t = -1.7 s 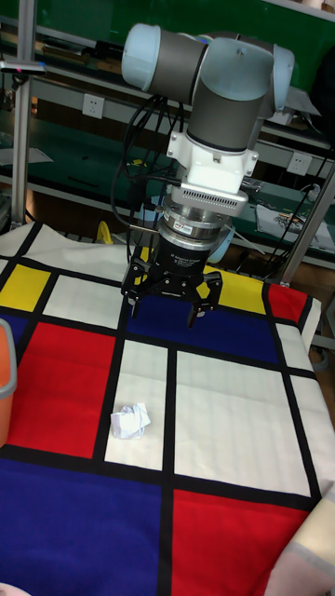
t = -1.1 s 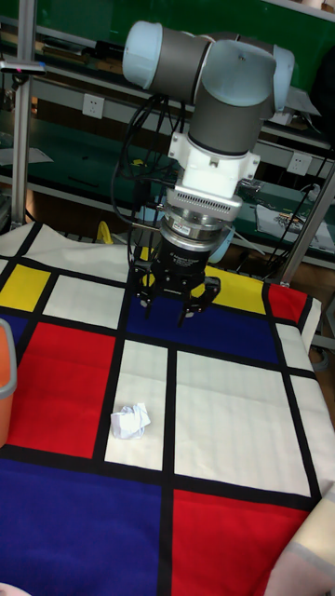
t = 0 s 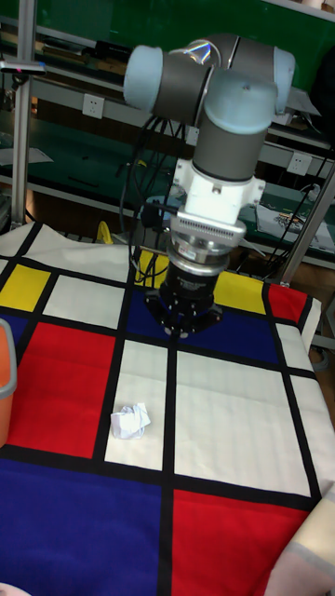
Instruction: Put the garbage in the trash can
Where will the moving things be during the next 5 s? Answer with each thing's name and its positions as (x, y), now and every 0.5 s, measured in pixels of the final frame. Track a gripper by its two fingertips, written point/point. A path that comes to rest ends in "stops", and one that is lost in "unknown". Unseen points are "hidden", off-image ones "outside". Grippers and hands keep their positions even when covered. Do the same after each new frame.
black two-finger gripper: (171, 346)/(175, 347) (175, 363)/(178, 364) (177, 374)/(180, 375) (178, 373)/(182, 374) (181, 371)/(185, 372) (178, 374)/(182, 375) (178, 394)/(181, 396) (178, 413)/(182, 414) (170, 411)/(174, 413) (163, 410)/(166, 411) (158, 409)/(162, 410)

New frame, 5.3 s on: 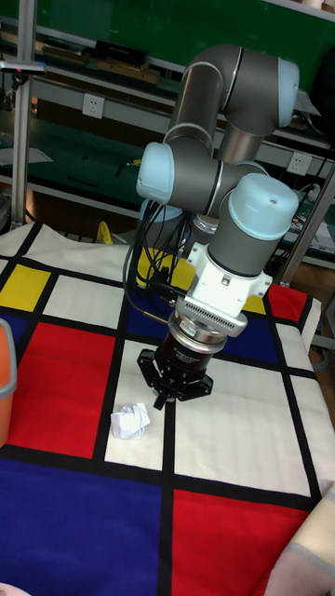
black two-finger gripper: (155, 407)/(159, 409) (154, 407)/(158, 408) (153, 406)/(157, 407) (153, 405)/(157, 407) (156, 405)/(160, 406) (160, 405)/(163, 406) (158, 405)/(162, 406) (154, 405)/(158, 406) (144, 404)/(148, 405) (135, 402)/(139, 403) (123, 400)/(127, 401)

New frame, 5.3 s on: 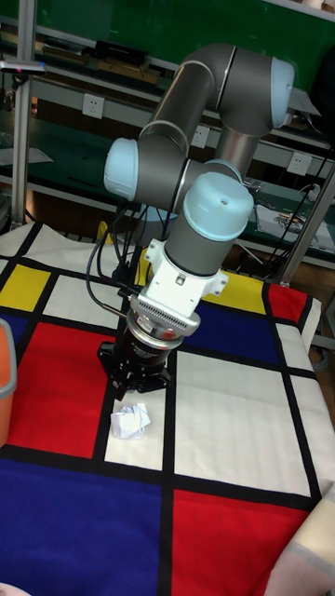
black two-finger gripper: (116, 399)/(120, 400) (113, 397)/(117, 399) (111, 395)/(114, 397) (115, 395)/(118, 397) (129, 397)/(133, 398) (132, 394)/(146, 397) (120, 385)/(158, 391) (110, 378)/(167, 387) (106, 394)/(163, 401) (102, 409)/(158, 415) (101, 417)/(152, 422)

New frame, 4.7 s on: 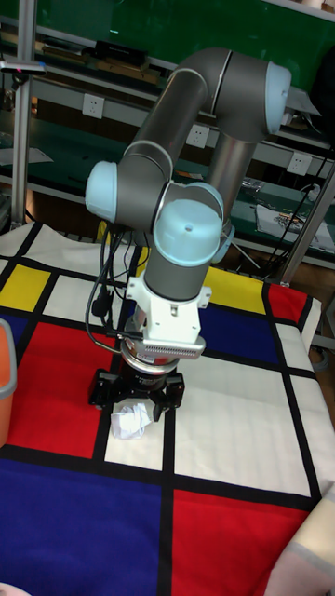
crumpled white paper: (130, 422) (127, 422) (123, 424) (119, 425) (112, 414) (103, 400) (98, 390) (97, 381) (90, 372) (76, 364) (61, 356)
black two-finger gripper: (100, 416)/(157, 421) (102, 418)/(148, 423) (104, 421)/(138, 425) (106, 425)/(128, 428) (100, 414)/(119, 417) (93, 400)/(111, 403) (89, 389)/(106, 393) (87, 380)/(105, 384) (81, 372)/(98, 375) (66, 363)/(84, 367) (52, 355)/(70, 359)

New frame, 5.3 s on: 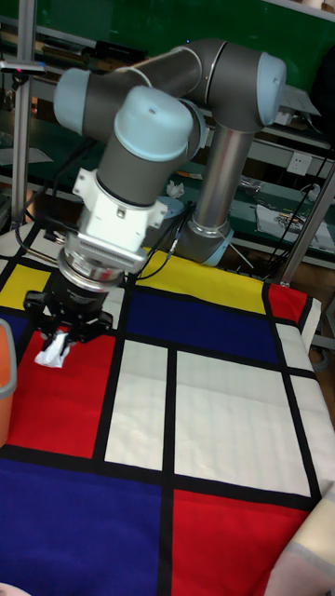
crumpled white paper: (53, 351) (42, 348) (31, 344) (20, 340) (20, 337) (20, 334) (22, 334) (28, 336) (33, 338) (36, 345) (39, 352)
orange trash can with gray rim: (6, 381) (5, 379) (3, 376) (1, 374) stops
black two-finger gripper: (43, 350)/(61, 355) (32, 346)/(50, 351) (21, 342)/(39, 348) (10, 338)/(28, 344) (10, 335)/(28, 341) (10, 332)/(28, 338) (12, 332)/(30, 338) (17, 334)/(35, 340) (23, 337)/(40, 343) (25, 344)/(43, 349) (28, 350)/(46, 356)

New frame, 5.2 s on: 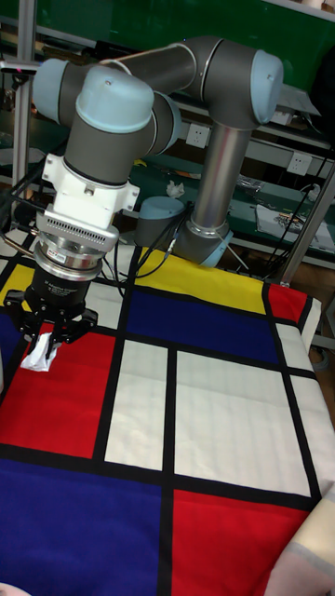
crumpled white paper: (40, 355) (29, 341) (19, 327) (9, 313) hidden hidden hidden hidden hidden hidden hidden
black two-finger gripper: (29, 353)/(47, 358) (19, 339)/(37, 344) (10, 326)/(27, 330) (0, 312)/(17, 316) (0, 315)/(12, 319) (0, 317)/(6, 321) (0, 319)/(0, 324) (0, 332)/(0, 336) (0, 340)/(0, 345) (0, 331)/(0, 339) (0, 322)/(0, 333)

